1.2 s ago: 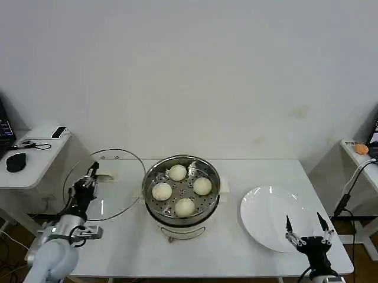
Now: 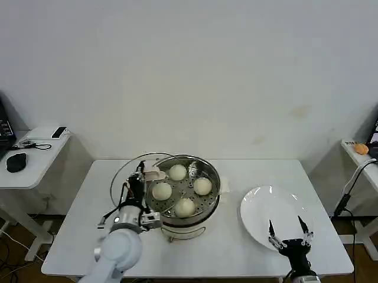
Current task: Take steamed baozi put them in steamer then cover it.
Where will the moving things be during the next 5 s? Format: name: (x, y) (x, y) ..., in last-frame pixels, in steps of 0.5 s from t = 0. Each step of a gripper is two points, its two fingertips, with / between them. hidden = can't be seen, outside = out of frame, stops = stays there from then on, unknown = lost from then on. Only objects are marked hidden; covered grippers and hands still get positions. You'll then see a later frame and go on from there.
glass lid with white handle: (149, 185) (163, 185) (177, 185) (182, 185) stops
robot's left gripper: (146, 165)/(146, 165) (166, 163)/(166, 163) (178, 164)/(178, 164) (182, 164)/(182, 164) (181, 165)/(181, 165) (180, 158)/(182, 174) (178, 159)/(181, 174) (173, 161)/(178, 177) (150, 170)/(162, 186) (95, 186)/(120, 191) (75, 219)/(102, 217)
robot's right gripper: (273, 218)/(297, 214) (267, 219)/(291, 216) (264, 220)/(287, 217) (263, 221)/(286, 217) (262, 221)/(285, 218) (260, 222)/(282, 218) (259, 223)/(281, 219) (257, 225)/(279, 221) (254, 225)/(277, 221) (256, 224)/(279, 219) (251, 233)/(273, 227)

